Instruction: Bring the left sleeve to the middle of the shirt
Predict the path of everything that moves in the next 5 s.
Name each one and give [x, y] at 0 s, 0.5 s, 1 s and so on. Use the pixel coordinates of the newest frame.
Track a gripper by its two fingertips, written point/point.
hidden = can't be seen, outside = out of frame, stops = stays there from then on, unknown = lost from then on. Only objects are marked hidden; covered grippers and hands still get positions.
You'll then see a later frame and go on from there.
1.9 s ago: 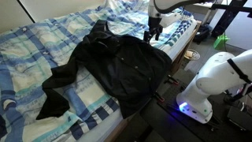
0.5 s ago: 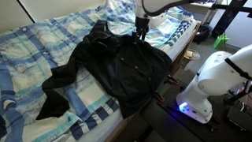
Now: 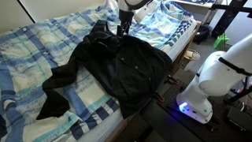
gripper: [126, 33]/[121, 40] [118, 31]/[114, 39] [117, 31]/[113, 39] [99, 33]/[98, 43] [79, 45]/[81, 56] [77, 46]/[79, 57] [62, 58]/[66, 70] [53, 71]/[59, 82] [53, 75]/[60, 84] [53, 79]/[56, 82] [54, 81]/[54, 81]

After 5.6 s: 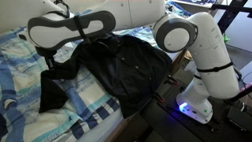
black button-up shirt: [111, 69] [115, 68] [119, 67] [123, 66] [123, 66] [124, 66] [124, 66] [124, 66] stops
gripper: [53, 71]/[53, 71] [57, 49]/[57, 49] [70, 39]/[71, 39] [89, 39]/[89, 39] [105, 37]/[105, 37] [112, 40]/[112, 40] [112, 39]/[112, 39] [120, 29]/[120, 29] [125, 25]/[125, 25] [126, 29]/[126, 30] [126, 32]/[126, 32]

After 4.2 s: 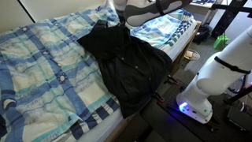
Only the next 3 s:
gripper: [126, 26]/[126, 26] [126, 32]/[126, 32] [126, 32]/[126, 32] [126, 31]/[125, 33] [128, 27]/[122, 34] [127, 22]/[119, 32] [124, 21]/[116, 32]

